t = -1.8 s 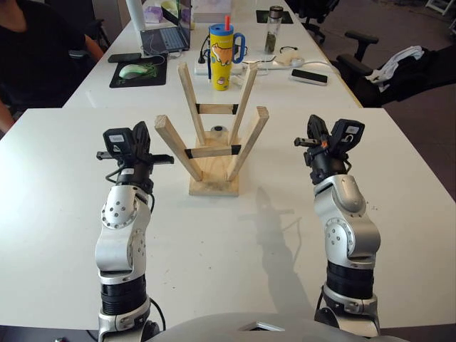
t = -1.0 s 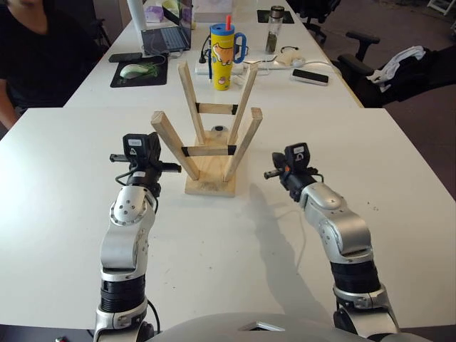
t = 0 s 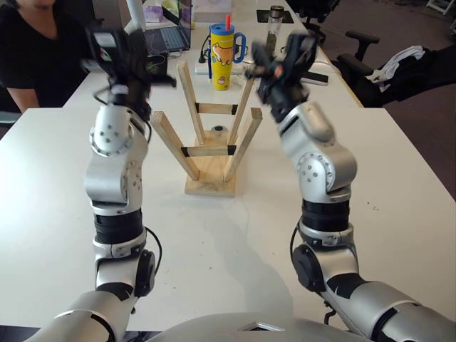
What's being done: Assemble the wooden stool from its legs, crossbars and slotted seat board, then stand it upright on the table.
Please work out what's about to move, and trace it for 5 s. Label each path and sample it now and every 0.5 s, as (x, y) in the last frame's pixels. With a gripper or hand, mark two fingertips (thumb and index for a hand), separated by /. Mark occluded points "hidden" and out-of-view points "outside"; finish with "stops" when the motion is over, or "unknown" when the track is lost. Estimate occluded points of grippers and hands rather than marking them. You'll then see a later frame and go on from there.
wooden stool: (212, 143) (215, 141) (216, 141) (215, 141) (214, 140) (211, 143) (211, 149) (229, 162) (251, 177) (249, 172) (249, 172)
left gripper: (136, 31)/(140, 30) (149, 46)/(153, 46) (164, 50)/(168, 51) (181, 46)/(184, 47) (197, 42)/(201, 44) (190, 107)/(192, 109) (171, 200)/(172, 202) (183, 190)/(185, 192) (179, 192)/(181, 194) (185, 199)/(187, 202) (167, 204)/(170, 206)
right gripper: (257, 42)/(253, 43) (285, 27)/(281, 28) (292, 36)/(288, 37) (286, 61)/(282, 63) (279, 86)/(276, 88) (249, 109)/(247, 111) (209, 131)/(208, 134) (202, 154)/(200, 157) (226, 199)/(224, 202) (242, 234)/(242, 236) (310, 223)/(308, 225)
human hand on the left: outside outside outside outside (85, 46)/(90, 54) (100, 48)/(105, 54) (121, 52)/(126, 55) (124, 52)/(128, 55) (123, 52)/(127, 56) (123, 52)/(127, 55) (119, 51)/(123, 54)

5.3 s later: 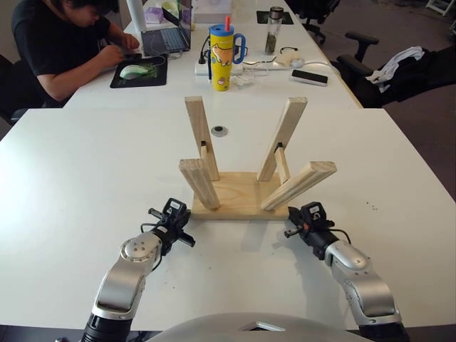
wooden stool: (244, 170) (240, 167) (241, 154) (239, 155) (230, 162) (225, 163) (225, 163) (224, 163) (224, 174) (235, 163) (229, 169)
left gripper: (189, 210)/(191, 212) (186, 207)/(188, 209) (184, 192)/(186, 195) (183, 186)/(184, 188) (157, 189)/(162, 198) (151, 186)/(157, 203) (169, 178)/(174, 200) (175, 175)/(179, 193) (165, 180)/(169, 193) (150, 159)/(154, 158) (156, 155)/(161, 144)
right gripper: (290, 207)/(288, 209) (286, 207)/(284, 209) (293, 189)/(291, 193) (297, 178)/(294, 182) (304, 188)/(298, 196) (298, 193)/(289, 205) (280, 185)/(271, 201) (271, 185)/(262, 199) (279, 188)/(271, 201) (314, 157)/(310, 157) (305, 165)/(300, 153)

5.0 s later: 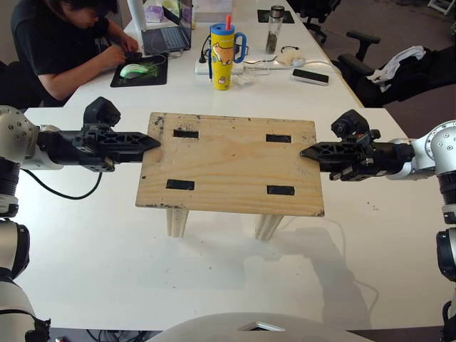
wooden stool: (229, 169) (212, 157) (209, 161) (209, 161) (211, 158) (223, 131) (229, 92) (227, 84) stops
left gripper: (156, 155)/(161, 144) (145, 148)/(142, 128) (130, 170)/(125, 157) (148, 229)/(143, 233) (166, 263)/(162, 278) (184, 196)/(184, 199) (192, 142)/(193, 144) (166, 129)/(168, 130) (152, 120)/(155, 119) (173, 118)/(176, 118) (190, 117)/(193, 117)
right gripper: (305, 165)/(300, 153) (293, 169)/(306, 150) (294, 203)/(293, 201) (280, 229)/(281, 235) (265, 243)/(266, 253) (249, 197)/(249, 199) (258, 140)/(256, 142) (286, 128)/(283, 129) (296, 123)/(293, 124) (288, 107)/(284, 109) (282, 109)/(279, 110)
human hand on the left: (121, 51)/(126, 54) (120, 51)/(125, 54) (119, 51)/(124, 54) (119, 51)/(124, 55) (120, 51)/(125, 55) (122, 51)/(127, 54) (122, 51)/(127, 54) (121, 51)/(126, 54) (120, 51)/(125, 54) (120, 50)/(125, 53) (126, 60)/(132, 57)

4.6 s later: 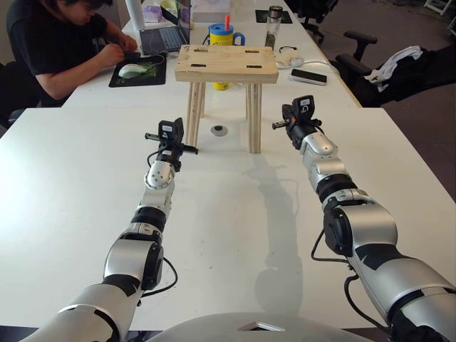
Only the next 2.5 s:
left gripper: (178, 118)/(181, 118) (193, 117)/(196, 117) (207, 115)/(211, 115) (201, 112)/(204, 112) (202, 117)/(204, 117) (204, 120)/(208, 120)
right gripper: (286, 104)/(283, 105) (281, 110)/(278, 111) (276, 115)/(273, 116) (277, 115)/(274, 116) (280, 115)/(276, 115) (276, 119)/(273, 120)
human hand on the left: (120, 50)/(125, 53) (127, 62)/(133, 58) (135, 74)/(142, 63) (135, 76)/(142, 69) (135, 77)/(141, 71) (125, 75)/(131, 71)

